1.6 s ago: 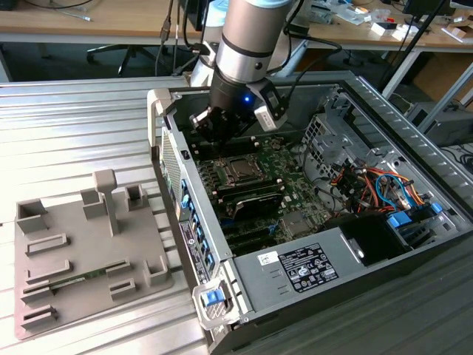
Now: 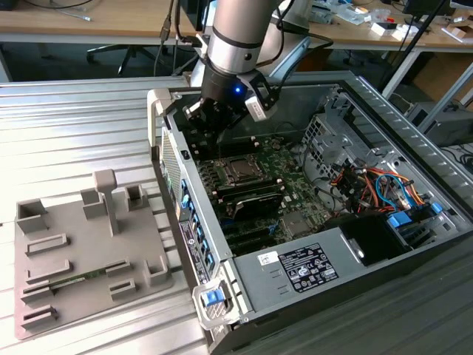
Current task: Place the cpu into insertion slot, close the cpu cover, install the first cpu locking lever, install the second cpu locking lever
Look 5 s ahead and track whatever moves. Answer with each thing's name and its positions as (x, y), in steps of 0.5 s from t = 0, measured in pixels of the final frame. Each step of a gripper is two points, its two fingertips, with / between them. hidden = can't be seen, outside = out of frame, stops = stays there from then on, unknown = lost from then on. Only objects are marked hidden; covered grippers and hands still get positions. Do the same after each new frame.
first metal CPU locking lever: (220, 148) (220, 148) (221, 148) (221, 147) (222, 147) (226, 148) (230, 149) (234, 150) stops
gripper: (214, 141)/(214, 141) (216, 141)/(216, 141) (219, 140)/(219, 140) (222, 140)/(221, 140) (223, 139)/(223, 139) (226, 139)/(226, 139) (228, 139)/(228, 139) stops

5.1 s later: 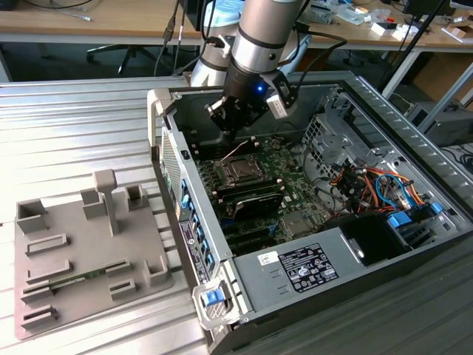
gripper: (231, 138)/(231, 138) (230, 138)/(230, 138) (230, 139)/(230, 140) (230, 141)/(229, 141) (229, 142)/(229, 142) (229, 142)/(229, 142) (229, 144)/(228, 144) stops

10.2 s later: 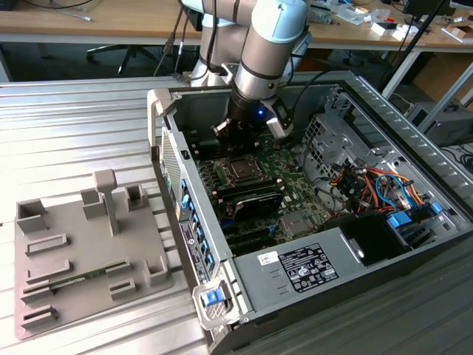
gripper: (234, 152)/(234, 152) (238, 152)/(237, 152) (241, 151)/(241, 151) (241, 150)/(241, 150) (241, 149)/(241, 149) (241, 148)/(241, 148) (242, 148)/(242, 148) (248, 154)/(248, 154) (251, 159)/(251, 159) (253, 162)/(253, 162) (255, 160)/(255, 160)

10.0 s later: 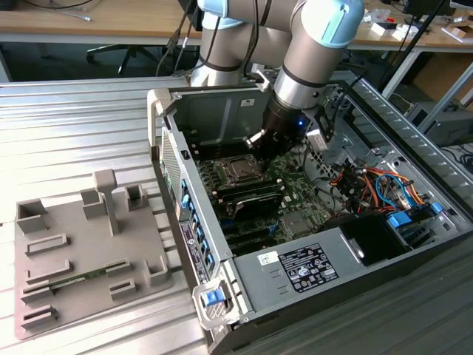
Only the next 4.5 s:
second metal CPU locking lever: (252, 173) (252, 173) (252, 173) (252, 173) (252, 173) (251, 175) (249, 177) (248, 178) stops
gripper: (264, 165)/(264, 165) (265, 167)/(265, 167) (266, 170)/(266, 170) (267, 173)/(267, 173) (266, 174)/(266, 174) (265, 174)/(265, 174) (256, 176)/(256, 176) (246, 178)/(246, 178) (241, 179)/(241, 179) (237, 180)/(237, 180)

